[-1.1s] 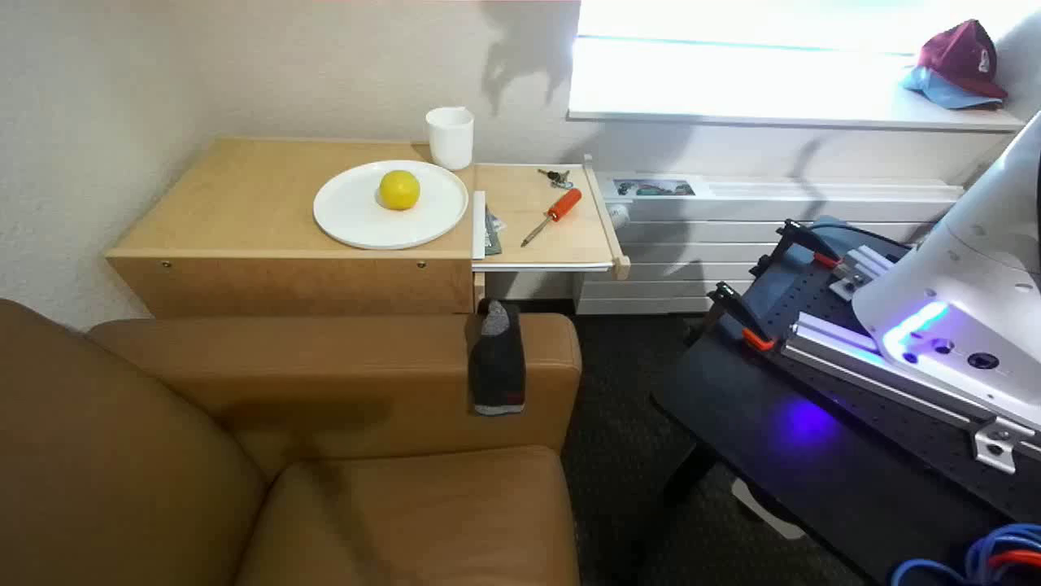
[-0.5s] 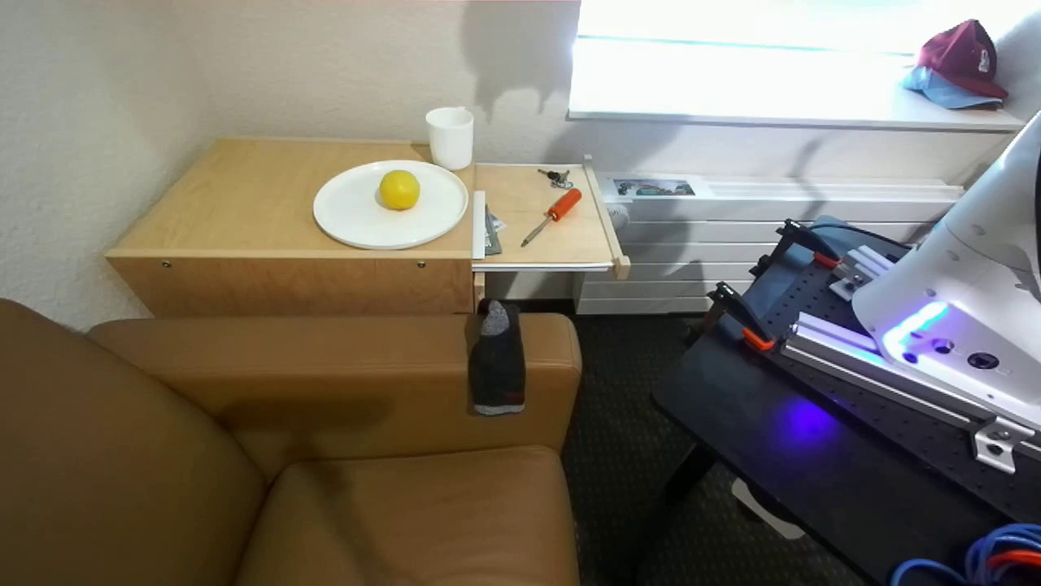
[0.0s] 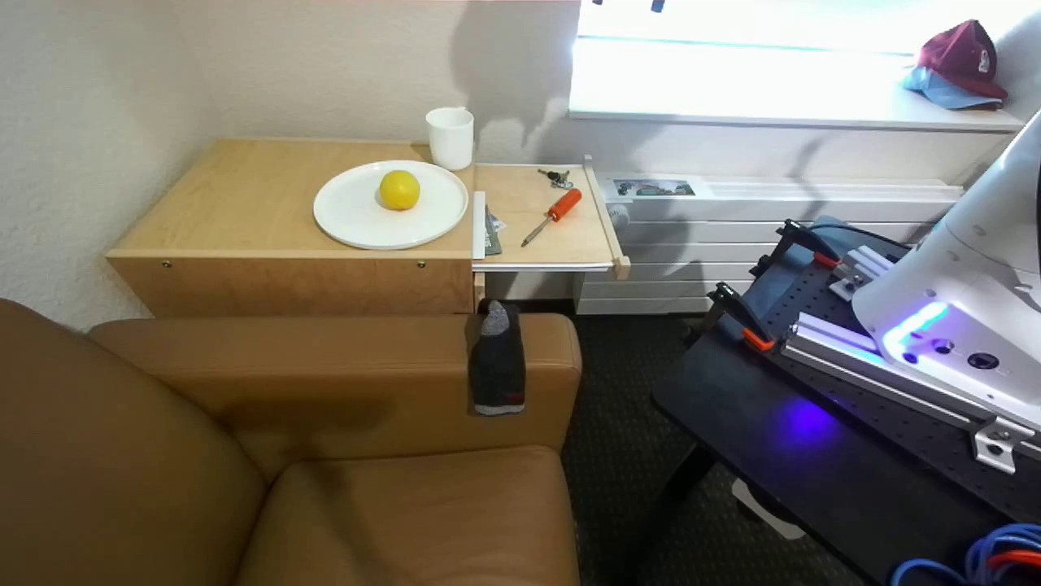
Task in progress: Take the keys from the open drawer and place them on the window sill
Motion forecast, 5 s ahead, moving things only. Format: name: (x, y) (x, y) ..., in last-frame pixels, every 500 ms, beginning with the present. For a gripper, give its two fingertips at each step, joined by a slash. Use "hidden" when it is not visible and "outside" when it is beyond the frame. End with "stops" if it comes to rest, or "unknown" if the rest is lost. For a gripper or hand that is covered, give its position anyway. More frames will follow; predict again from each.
bunch of keys: (556, 177) (556, 177) (556, 177) (556, 177) (556, 177) (556, 177) (557, 177) (558, 177) (570, 176) (588, 149) (647, 97)
gripper: (652, 9)/(599, 3) (630, 43)/(576, 44) (591, 123)/(543, 120) (593, 133)/(551, 126) (587, 157)/(549, 149) (574, 176)/(541, 167) (573, 183)/(543, 176) (562, 180)/(549, 176) (569, 178)/(566, 177) (582, 149)/(578, 148) (641, 97)/(638, 97)

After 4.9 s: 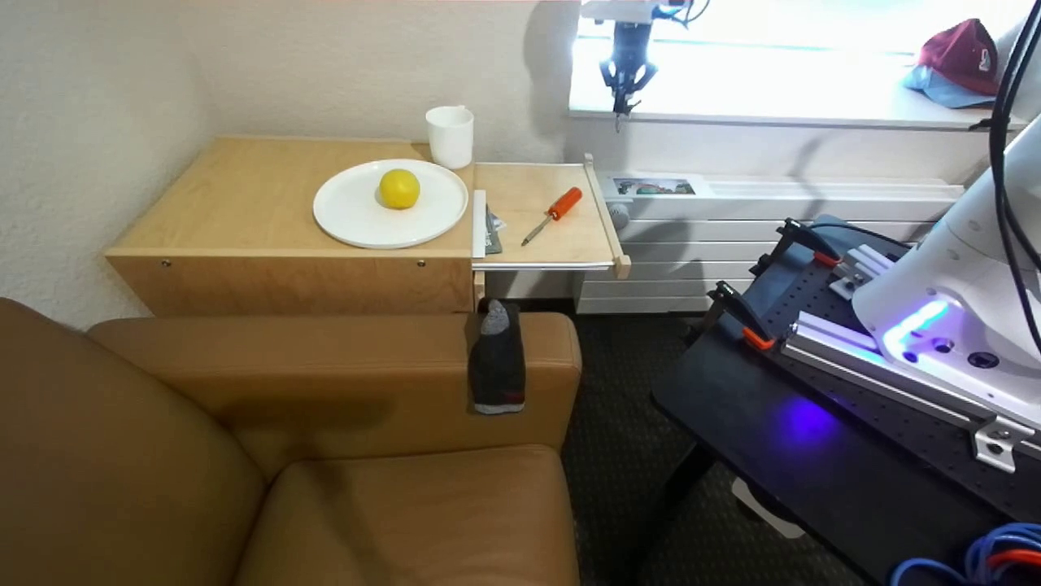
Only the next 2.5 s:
bunch of keys: (625, 112) (705, 57) (712, 15) (705, 43) (697, 70) (691, 93)
gripper: (621, 113)/(618, 112) (699, 61)/(697, 60) (705, 16)/(703, 14) (658, 52)/(657, 50) (680, 82)/(680, 81) (684, 79)/(687, 73)

